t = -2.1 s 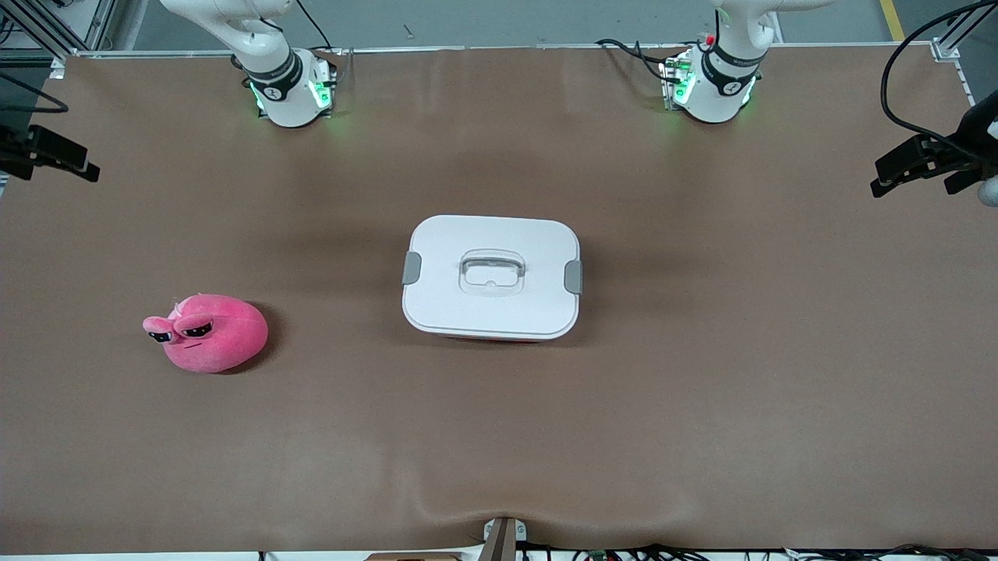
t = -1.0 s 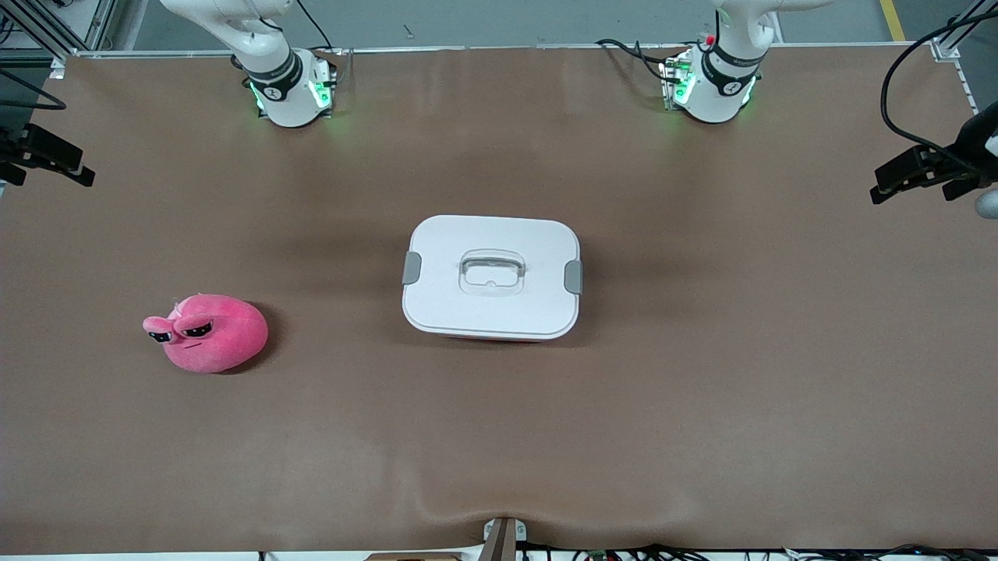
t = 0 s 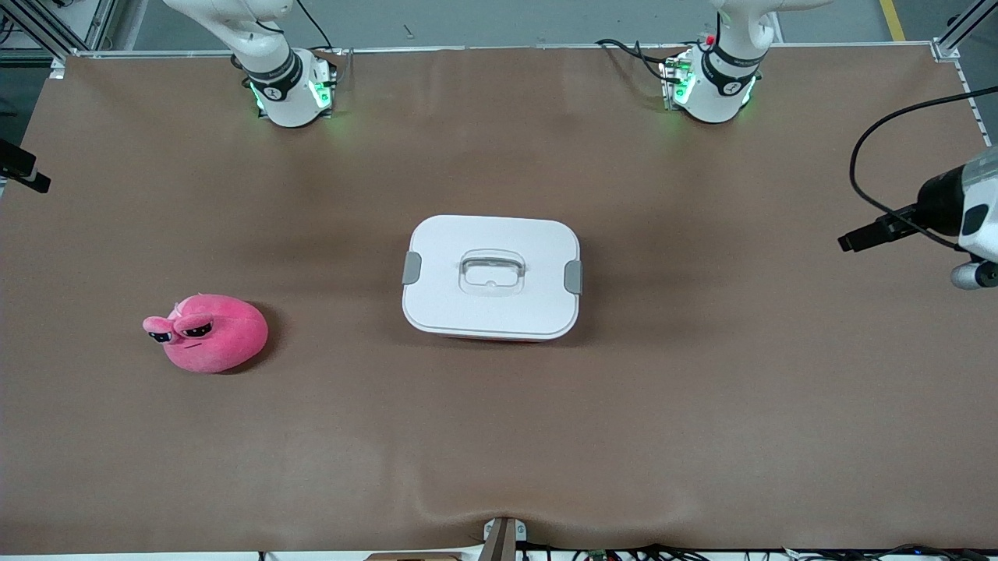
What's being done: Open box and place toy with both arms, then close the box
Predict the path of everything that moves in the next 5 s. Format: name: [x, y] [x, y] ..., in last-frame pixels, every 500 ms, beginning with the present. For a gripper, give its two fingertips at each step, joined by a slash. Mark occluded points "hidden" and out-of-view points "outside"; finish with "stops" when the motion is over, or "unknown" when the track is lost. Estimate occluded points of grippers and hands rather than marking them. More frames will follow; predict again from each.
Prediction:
robot's left gripper: [845, 244]/[895, 224] [798, 267]/[840, 233] [739, 280]/[771, 238] [682, 288]/[702, 240] [621, 286]/[632, 236] [561, 288]/[565, 239] [531, 285]/[530, 239] [497, 280]/[495, 238] [491, 280]/[489, 240] [494, 283]/[493, 246] [494, 281]/[493, 258]
robot's right gripper: outside/[47, 187] outside/[42, 187] outside/[54, 198] [51, 263]/[107, 248] [99, 311]/[144, 279] [141, 342]/[170, 297] [163, 353]/[181, 306] [179, 353]/[191, 306] [192, 348]/[201, 303] [200, 333]/[202, 321] [195, 334]/[196, 328]

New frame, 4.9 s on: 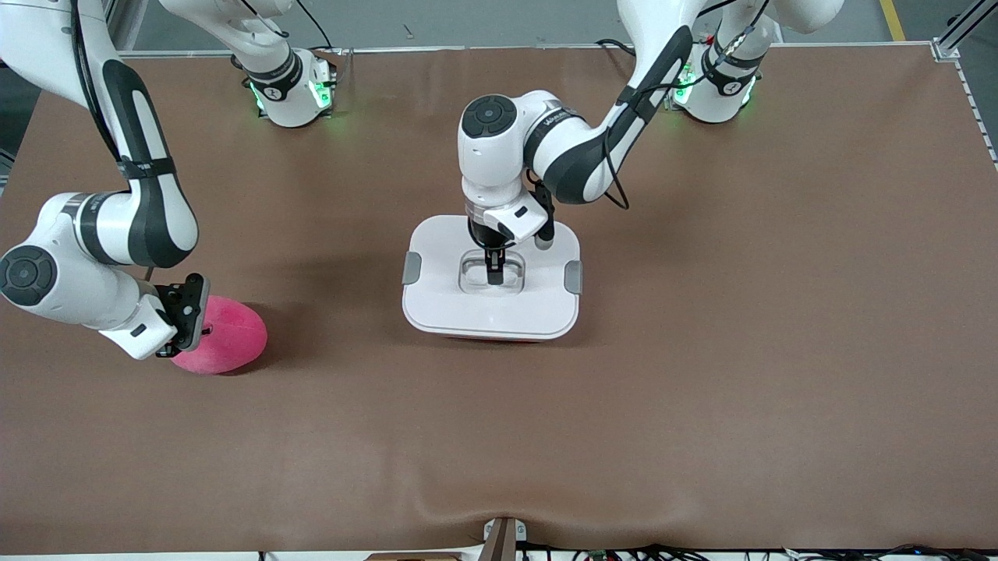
pink plush toy: [209, 333] [198, 344] [201, 334] [222, 324] [240, 321] [261, 308] [291, 297] [328, 287] [365, 276] [418, 276] [447, 277]
white box lid with grey handle: [491, 276] [491, 276] [491, 276] [491, 276] [492, 279] [489, 276] [516, 284] [566, 302] [617, 320] [679, 345] [714, 354]
robot's left gripper: [494, 283]/[493, 254] [494, 279]/[494, 261] [494, 276]/[494, 264] [494, 274]/[494, 267] [494, 272]/[494, 269] [492, 271]/[492, 269] [491, 265]/[491, 261] [535, 284]/[534, 281] [619, 313]/[619, 309] [695, 344]/[695, 340] [715, 356]/[714, 352]
robot's right gripper: [198, 332]/[199, 326] [177, 341]/[179, 335] [176, 332]/[179, 326] [196, 321]/[199, 315] [214, 320]/[218, 314] [242, 306]/[246, 301] [251, 296]/[256, 292] [278, 287]/[282, 284] [335, 274]/[340, 273] [422, 267]/[428, 266] [432, 271]/[437, 271]

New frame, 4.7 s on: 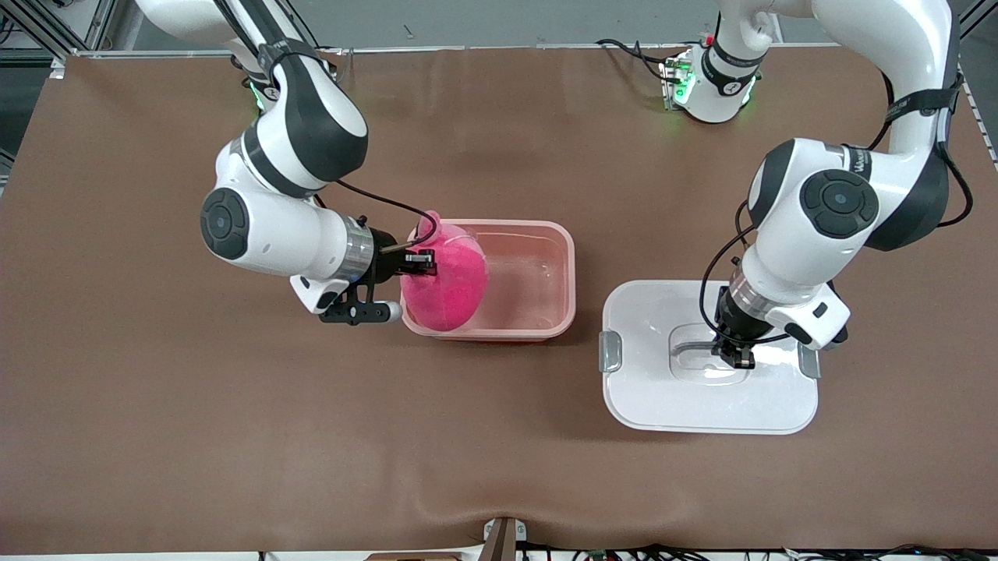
pink plush toy: [444, 276] [449, 279] [455, 282] [477, 284] [503, 286] [501, 285] [499, 284] [499, 284] [499, 284] [499, 284] hidden
white box lid with grey handle: [709, 357] [717, 352] [725, 347] [727, 346] [727, 346] [727, 346] [725, 346] [698, 336] [633, 312] [576, 292] [531, 281]
robot's left gripper: [716, 353]/[716, 349] [731, 352]/[730, 349] [735, 341]/[734, 338] [734, 341]/[733, 338] [734, 341]/[733, 338] [734, 341]/[733, 337] [734, 341]/[733, 337] [715, 335]/[714, 332] [642, 311]/[642, 308] [584, 283]/[583, 280] [532, 271]/[532, 268]
robot's right gripper: [429, 269]/[435, 268] [435, 273]/[441, 273] [442, 279]/[447, 279] [483, 284]/[488, 284] [527, 285]/[532, 285] [508, 297]/[546, 292] [490, 306]/[535, 301] [374, 317]/[418, 311] [259, 283]/[301, 272] [147, 242]/[196, 236] [82, 211]/[140, 206]

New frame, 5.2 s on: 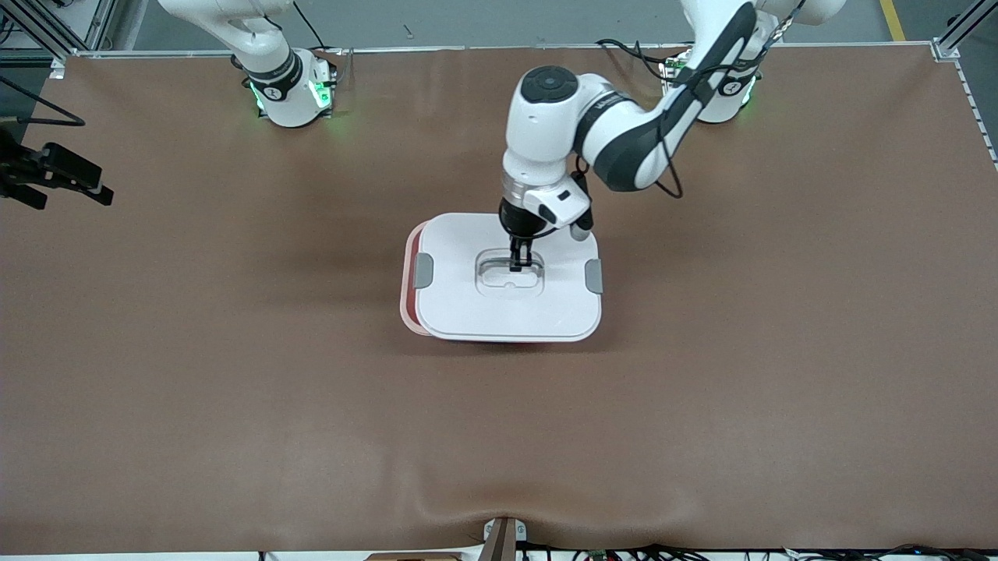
white box lid with grey handle: [508, 277] [490, 273] stops
robot's left gripper: [514, 270]/[513, 267] [492, 265]/[492, 262] [494, 268]/[494, 265] [493, 268]/[493, 265] [493, 270]/[493, 267] [490, 270]/[490, 267] [490, 270]/[490, 267] [489, 277]/[489, 262] [493, 289]/[493, 252] [530, 306]/[533, 265] [584, 327]/[590, 281]
robot's right gripper: [49, 204]/[110, 200] [65, 185]/[124, 190] [53, 179]/[112, 185] [45, 182]/[108, 182] [47, 183]/[110, 182] [46, 185]/[109, 184] [48, 187]/[112, 186] [51, 189]/[114, 189] stops

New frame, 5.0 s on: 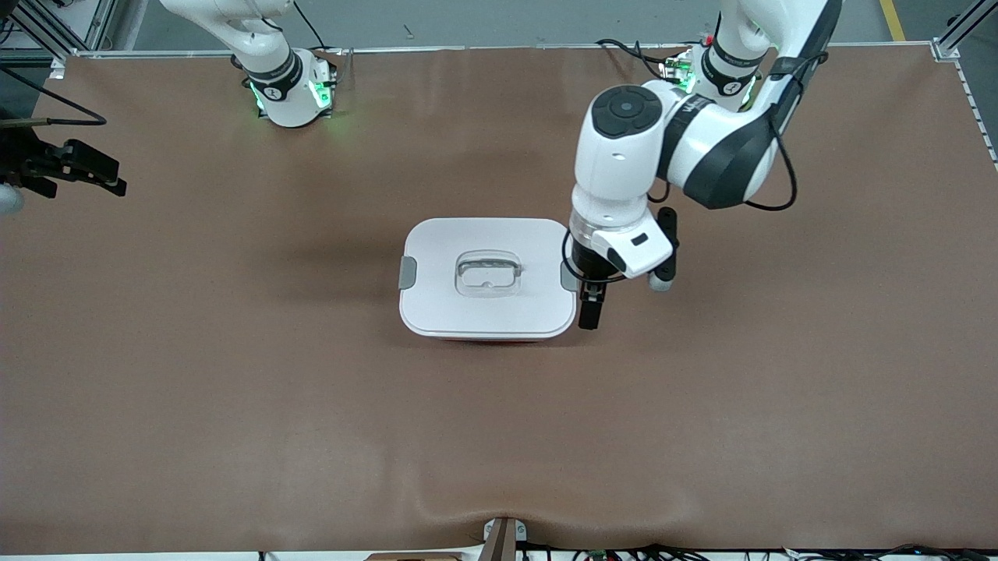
robot's left gripper: [587, 327]/[593, 281] [654, 338]/[674, 293] [729, 337]/[768, 299] [797, 323]/[851, 298] [851, 280]/[916, 271] [842, 221]/[906, 216] [840, 209]/[904, 205] [840, 211]/[905, 210] [864, 210]/[930, 209] stops

